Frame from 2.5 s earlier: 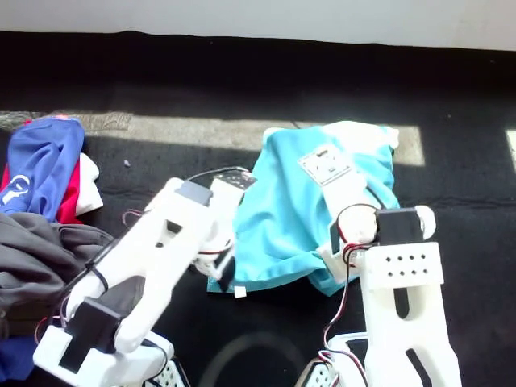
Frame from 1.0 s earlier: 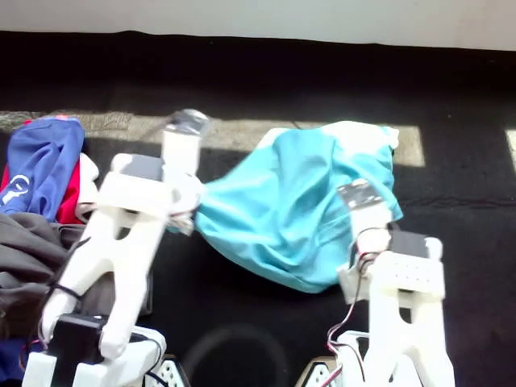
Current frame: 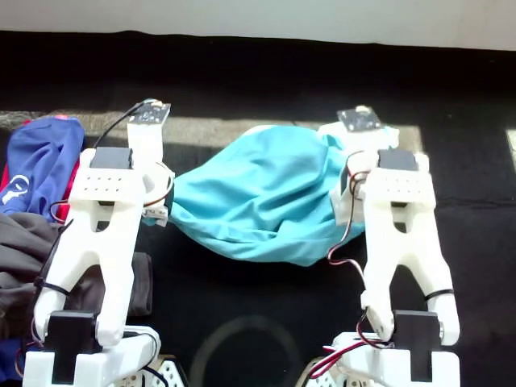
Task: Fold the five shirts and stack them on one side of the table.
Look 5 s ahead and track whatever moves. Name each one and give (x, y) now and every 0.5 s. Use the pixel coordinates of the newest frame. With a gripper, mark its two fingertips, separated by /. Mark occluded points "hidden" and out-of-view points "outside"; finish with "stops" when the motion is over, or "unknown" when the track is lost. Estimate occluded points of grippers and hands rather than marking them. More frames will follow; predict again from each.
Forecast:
turquoise T-shirt: (293, 195) (294, 200) (294, 200) (295, 203) (295, 208) (293, 209) (292, 188) (291, 174) (290, 171) stops
right gripper: (347, 218)/(361, 216) (333, 210)/(361, 205) (333, 209)/(349, 205) (343, 216)/(359, 213) (355, 225)/(376, 224) (351, 213)/(365, 212) (354, 149)/(362, 149) (373, 141)/(388, 143) (356, 161)/(378, 158) (334, 179)/(359, 172) (365, 183)/(374, 183)

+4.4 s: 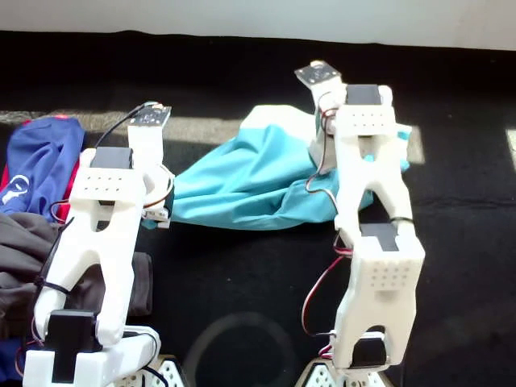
turquoise T-shirt: (290, 171) (293, 172) (300, 169) (300, 175) (301, 180) (302, 185) (305, 179) stops
right gripper: (330, 179)/(357, 170) (361, 182)/(370, 182) (387, 185)/(397, 186) (380, 195)/(390, 196) (374, 205)/(383, 206) (367, 214)/(377, 215) (387, 180)/(397, 182) (400, 157)/(414, 160) (380, 185)/(405, 188) (361, 216)/(385, 215) (364, 217)/(377, 217)

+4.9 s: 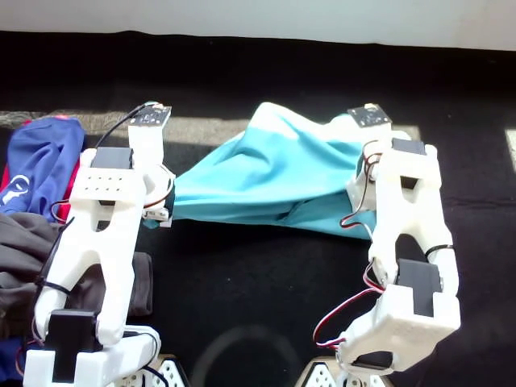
turquoise T-shirt: (307, 176) (307, 176) (306, 175) (302, 186) (299, 193) (299, 194) (299, 196) (298, 196) (296, 196) (293, 194) (294, 189)
left gripper: (153, 218)/(160, 220) (153, 218)/(160, 220) (153, 218)/(160, 221) (157, 237)/(164, 239) (154, 254)/(172, 260) (149, 252)/(175, 260) (146, 243)/(173, 250) (143, 246)/(167, 253) (139, 253)/(161, 259) (147, 253)/(154, 257) (153, 207)/(160, 210)
right gripper: (364, 218)/(377, 217) (366, 216)/(375, 215) (374, 220)/(382, 221) (365, 256)/(374, 257) (358, 278)/(367, 278) (364, 278)/(373, 278) (371, 278)/(381, 279) (373, 278)/(382, 279) (373, 278)/(382, 279) (365, 277)/(375, 278) (353, 272)/(368, 271)

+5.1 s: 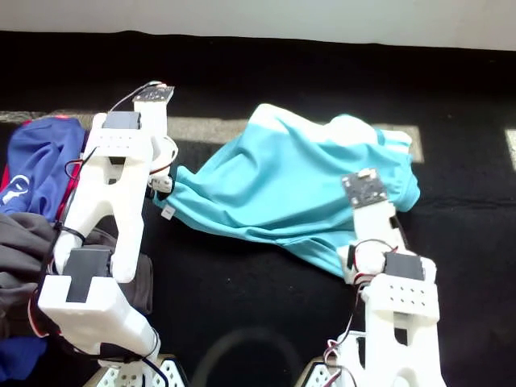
left gripper: (155, 197)/(162, 200) (155, 198)/(162, 201) (154, 201)/(162, 204) (152, 207)/(160, 211) stops
right gripper: (352, 270)/(368, 269) (344, 275)/(358, 273) (341, 277)/(353, 274) (349, 263)/(369, 263) (349, 254)/(374, 257) (347, 268)/(367, 270) (345, 282)/(360, 283) (344, 291)/(355, 291) (344, 281)/(355, 281) (345, 271)/(356, 271) (360, 254)/(375, 256)

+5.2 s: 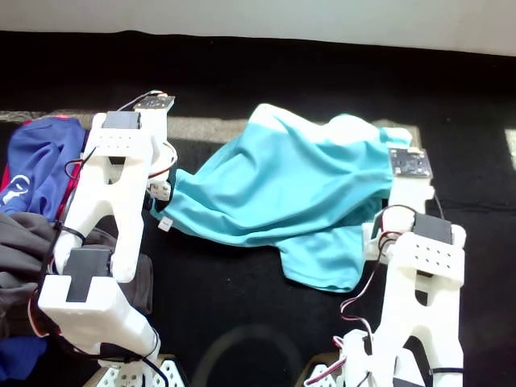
turquoise T-shirt: (296, 194) (296, 195) (293, 195) (289, 193) (289, 194) (289, 191) (298, 170) (335, 136) (323, 163) (335, 187) (328, 217)
left gripper: (152, 207)/(160, 211) (152, 207)/(160, 211) (142, 208)/(150, 212) (129, 208)/(136, 212) (132, 209)/(139, 213) (133, 207)/(140, 211) (138, 190)/(145, 193) (149, 130)/(158, 132) (91, 104)/(105, 108) (91, 123)/(106, 128) (81, 160)/(96, 165)
right gripper: (368, 247)/(385, 250) (340, 276)/(357, 275) (330, 284)/(350, 279) (324, 284)/(348, 275) (321, 297)/(342, 288) (337, 282)/(346, 280) (383, 210)/(393, 211) (447, 96)/(458, 99) (505, 82)/(507, 86) (514, 99)/(514, 104) (514, 146)/(514, 151)

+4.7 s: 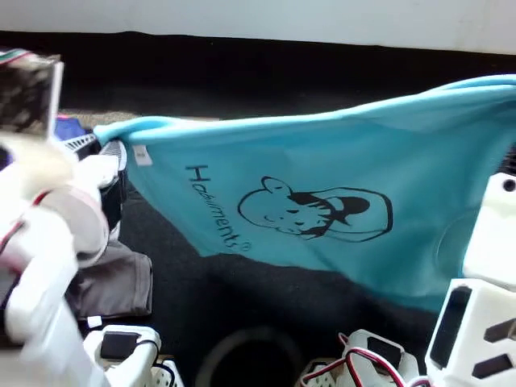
turquoise T-shirt: (343, 194) (319, 232) (301, 250) (300, 200) (293, 190) (287, 210) (289, 223) (291, 234) (293, 239) stops
left gripper: (99, 134)/(114, 139) (69, 177)/(84, 182) (50, 199)/(66, 202) (98, 139)/(109, 142) (148, 115)/(157, 118) (157, 144)/(165, 147) (151, 193)/(159, 196) (149, 235)/(156, 239) (155, 247)/(165, 252) (148, 238)/(165, 247) (131, 201)/(159, 209)
right gripper: (514, 106)/(514, 111) (514, 173)/(514, 178) (505, 193)/(511, 198) (452, 76)/(465, 80) (395, 75)/(405, 77) (373, 137)/(383, 138) (372, 199)/(381, 200) (373, 253)/(383, 255) (380, 278)/(392, 282) (375, 281)/(397, 289) (384, 251)/(409, 260)

